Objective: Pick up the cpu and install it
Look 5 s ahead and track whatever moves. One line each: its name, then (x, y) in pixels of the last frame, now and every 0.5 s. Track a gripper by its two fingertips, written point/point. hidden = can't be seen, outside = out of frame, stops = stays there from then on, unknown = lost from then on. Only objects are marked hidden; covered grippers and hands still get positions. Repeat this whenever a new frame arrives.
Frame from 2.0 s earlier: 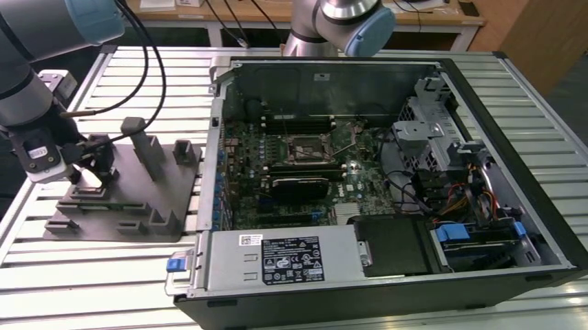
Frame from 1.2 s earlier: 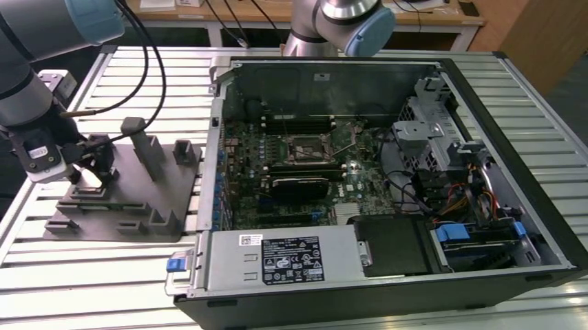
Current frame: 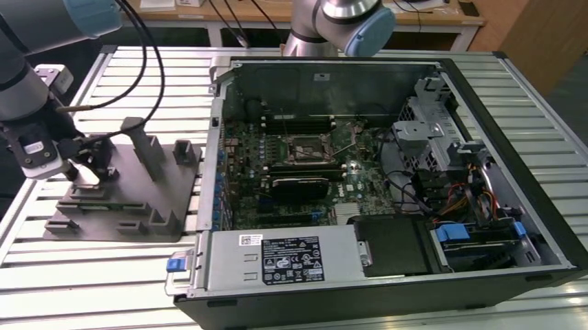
silver square CPU: (88, 178) (83, 173) (78, 167) (74, 162) (70, 157) (65, 151) (60, 145) (55, 139) (49, 132) (43, 124) (37, 117)
gripper: (108, 181)/(83, 180) (104, 176)/(79, 176) (100, 171)/(74, 171) (97, 166)/(70, 166) (94, 161)/(66, 161) (89, 155)/(61, 155) (86, 150)/(57, 150) (82, 145)/(53, 145) (77, 138)/(47, 137) (72, 131)/(42, 131) (67, 123)/(36, 123)

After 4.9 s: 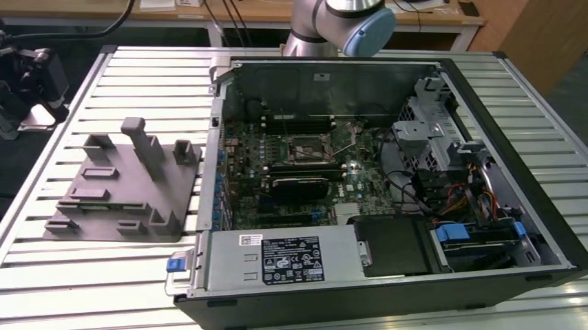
silver square CPU: (39, 118) (32, 110) (26, 102) (20, 93) (13, 84) (7, 76) (3, 70) (6, 69) (10, 69) (23, 69) (39, 69)
gripper: (68, 125)/(37, 125) (63, 117)/(31, 117) (58, 110)/(26, 110) (53, 102)/(20, 102) (48, 94)/(13, 94) (42, 85)/(7, 86) (39, 80)/(3, 81) (39, 80)/(3, 80) (47, 80)/(11, 80) (58, 80)/(23, 80) (72, 80)/(37, 80)

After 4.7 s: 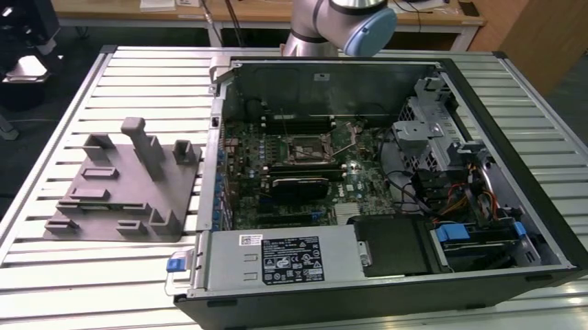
silver square CPU: (28, 69) (46, 69) (64, 69) (84, 70) (103, 71) (123, 71) (139, 72) (154, 73) (167, 75) (180, 77) (191, 80)
gripper: (64, 80)/(28, 80) (78, 79)/(42, 80) (93, 79)/(58, 80) (112, 79)/(77, 80) (130, 80)/(95, 80) (149, 82)/(114, 82) (167, 84)/(132, 84) (182, 85)/(148, 85) (194, 87)/(160, 86) (205, 88)/(172, 88) (216, 90)/(183, 90)

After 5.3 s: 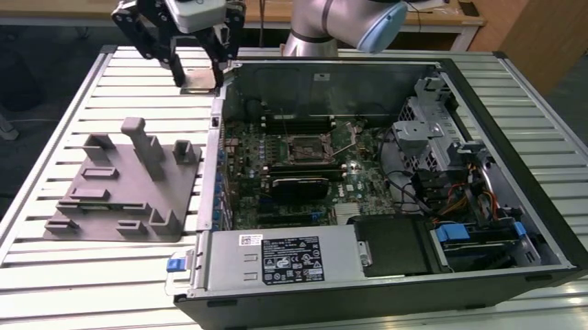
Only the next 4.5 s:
silver square CPU: (198, 82) (210, 85) (223, 89) (238, 93) (252, 97) (267, 101) (279, 105) (291, 109) (301, 113) (305, 117)
gripper: (222, 92)/(190, 92) (232, 96)/(200, 96) (243, 100)/(211, 100) (253, 105)/(222, 104) (269, 108)/(238, 107) (285, 111)/(256, 110) (298, 114)/(269, 112) (310, 119)/(282, 117) (316, 122)/(288, 120) (319, 126)/(292, 124)

